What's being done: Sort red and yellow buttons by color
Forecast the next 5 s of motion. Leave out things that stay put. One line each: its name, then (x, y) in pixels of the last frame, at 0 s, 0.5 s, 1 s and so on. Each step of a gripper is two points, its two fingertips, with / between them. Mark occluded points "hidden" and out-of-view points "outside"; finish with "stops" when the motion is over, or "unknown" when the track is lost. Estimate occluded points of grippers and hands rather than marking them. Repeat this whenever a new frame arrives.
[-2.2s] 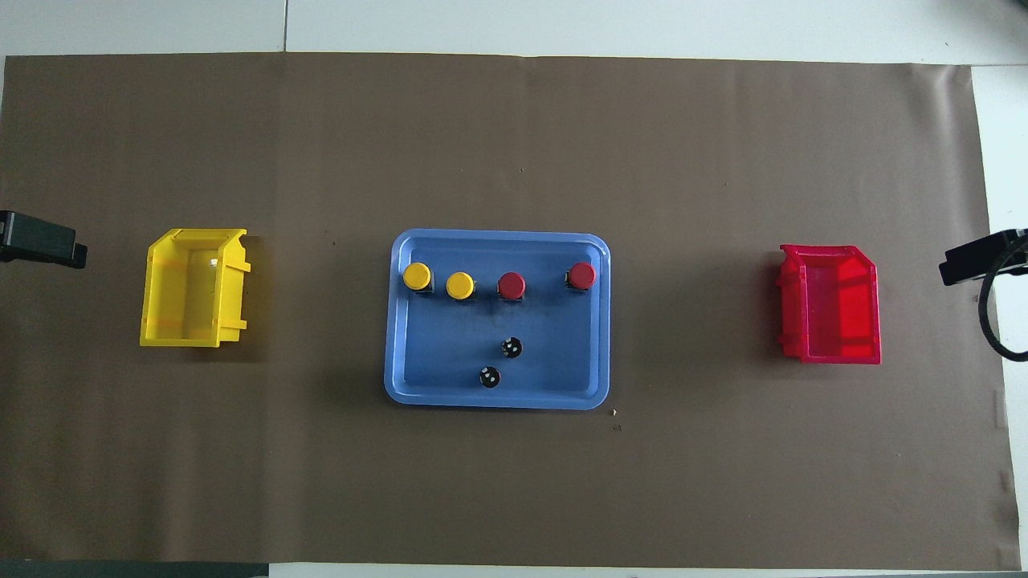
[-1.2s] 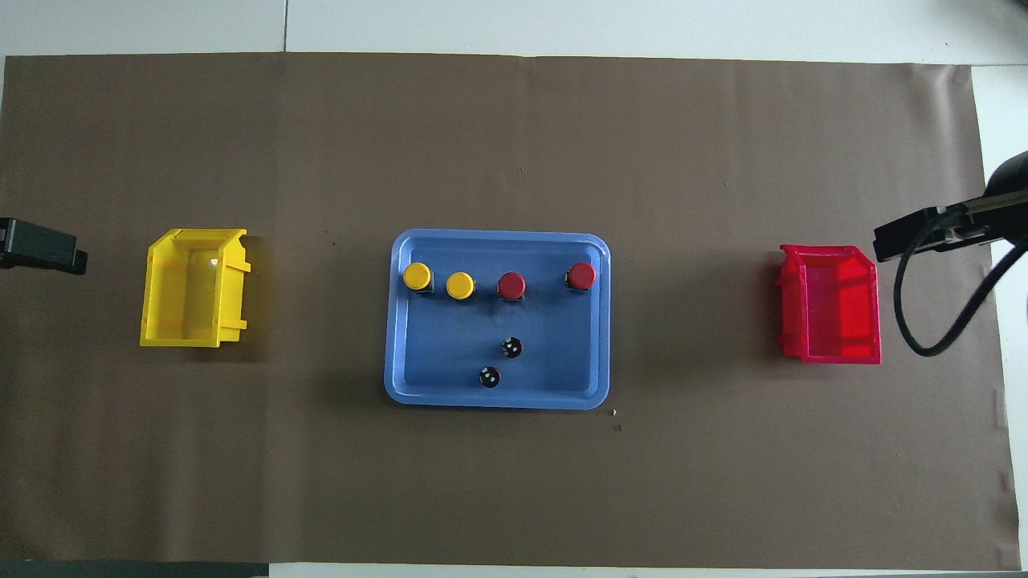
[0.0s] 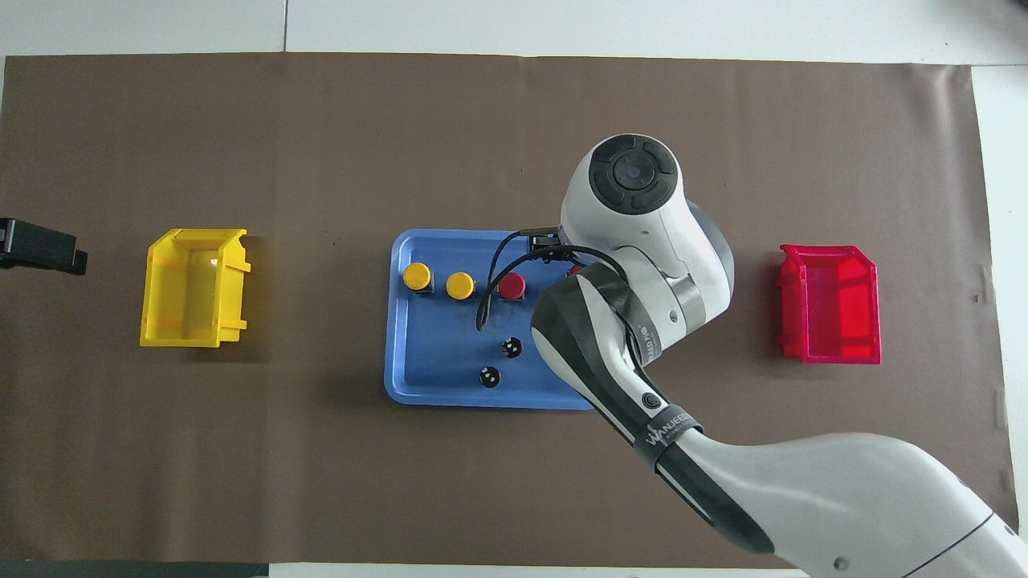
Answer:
red push button: (580, 276) (580, 276) (580, 276) hidden hidden (835, 299) (832, 318) (830, 324) (830, 326) (830, 326) hidden
yellow push button: (418, 278) (418, 278) (418, 278) (418, 278) (418, 278) (418, 278) (418, 278) (418, 278) (418, 277) (381, 268) (256, 254)
robot's left gripper: (74, 262)/outside (74, 262)/outside (76, 262)/outside (162, 246)/(73, 245) (392, 265)/(338, 274) (422, 263)/(376, 272) (434, 271)/(388, 278) (430, 274)/(390, 280) (431, 275)/(396, 280) (417, 263)/(391, 268) (245, 242)/(215, 246)
robot's right gripper: (606, 254)/(550, 255) (604, 267)/(558, 269) (596, 273)/(570, 274) (697, 243)/(667, 247) (864, 262)/(835, 271) (861, 293)/(834, 301) (849, 310)/(823, 318) (849, 317)/(824, 325) (878, 304)/(832, 319) (819, 247)/(754, 261) (632, 241)/(569, 244)

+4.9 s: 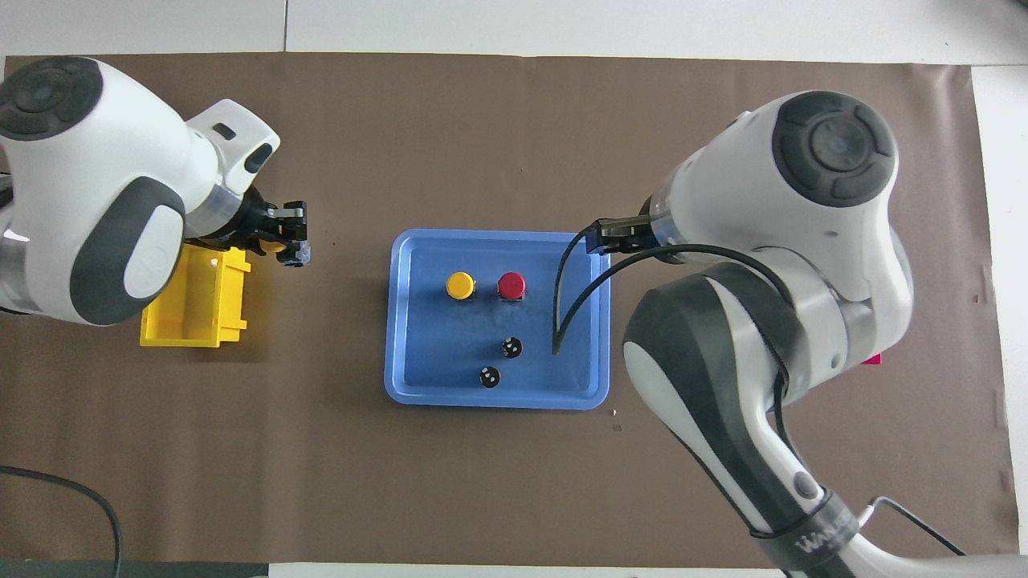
red push button: (511, 287) (511, 287) hidden hidden (642, 234) (823, 249) (843, 268) (830, 281) stops
yellow push button: (284, 250) (158, 268) (167, 297) (185, 306) (191, 311) (191, 311) (191, 311) hidden (191, 311) (191, 311) hidden
yellow push button: (459, 286) (459, 286) (459, 286) (459, 286) (459, 286) (459, 286) (459, 286) (459, 286) (459, 286) (453, 279) (398, 251)
robot's left gripper: (295, 242)/(266, 246) (158, 264)/(128, 264) (159, 293)/(131, 293) (187, 304)/(162, 304) (199, 309)/(171, 310) (190, 293)/(148, 293) (280, 243)/(211, 248) (450, 249)/(389, 259) (485, 270)/(427, 280) (472, 282)/(442, 287) (421, 239)/(394, 246)
robot's right gripper: (673, 241)/(609, 245) (550, 258)/(497, 259) (531, 277)/(485, 277) (525, 283)/(500, 283) (640, 229)/(610, 232) (847, 234)/(819, 243) (869, 254)/(842, 263) (849, 272)/(824, 279) (842, 279)/(817, 286) (859, 271)/(819, 284) (936, 243)/(868, 262)

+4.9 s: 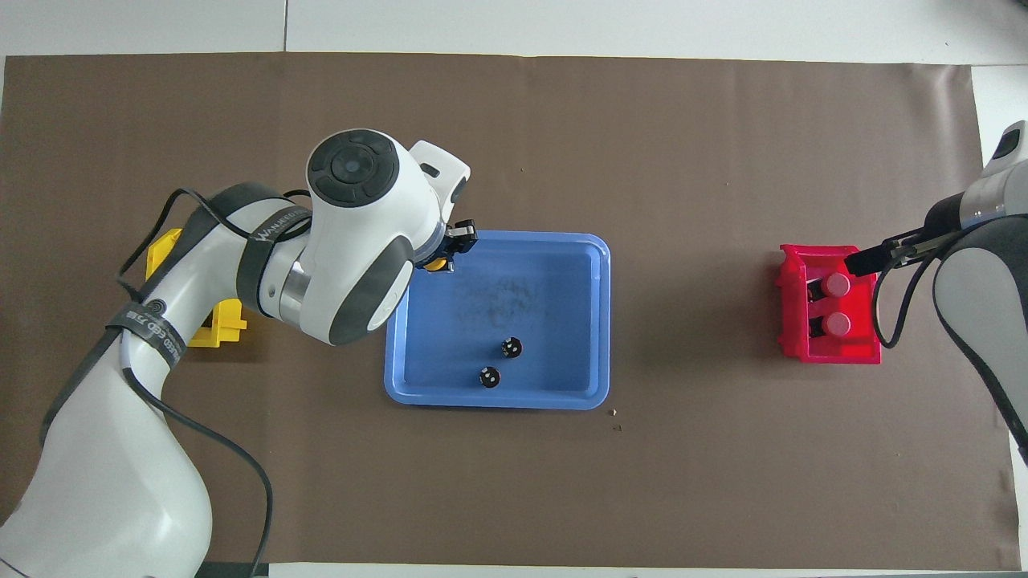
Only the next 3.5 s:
yellow push button: (437, 260) (260, 222) (182, 231) (170, 250) (186, 257) stops
robot's left gripper: (445, 252)/(419, 259) (263, 213)/(231, 215) (162, 218)/(131, 220) (169, 247)/(141, 251) (191, 256)/(164, 260) (205, 251)/(168, 257) (171, 232)/(103, 235) (101, 210)/(17, 207)
robot's right gripper: (916, 243)/(852, 264) outside/(943, 251) (1026, 234)/(938, 249) (1020, 230)/(929, 249) (1021, 234)/(928, 254) (1025, 243)/(932, 260) outside/(939, 266) outside/(943, 267)

